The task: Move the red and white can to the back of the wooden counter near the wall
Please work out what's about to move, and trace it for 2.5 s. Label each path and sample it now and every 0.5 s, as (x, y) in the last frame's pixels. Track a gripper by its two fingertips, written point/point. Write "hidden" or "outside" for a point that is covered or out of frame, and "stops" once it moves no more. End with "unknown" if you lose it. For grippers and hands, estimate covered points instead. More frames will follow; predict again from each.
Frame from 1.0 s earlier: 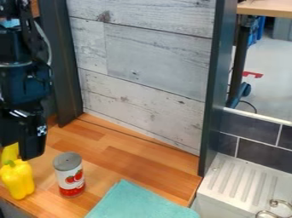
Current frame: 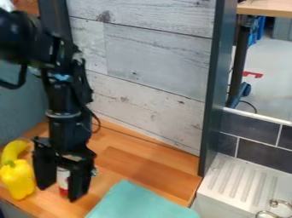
red and white can: (71, 175) (72, 172) (80, 161) (101, 138) (104, 133) (103, 132)
black robot gripper: (73, 200)/(44, 188) (79, 198)/(52, 189) (90, 184)/(65, 178) (108, 150)/(86, 148) (101, 140)/(78, 135) (88, 136)/(63, 128)

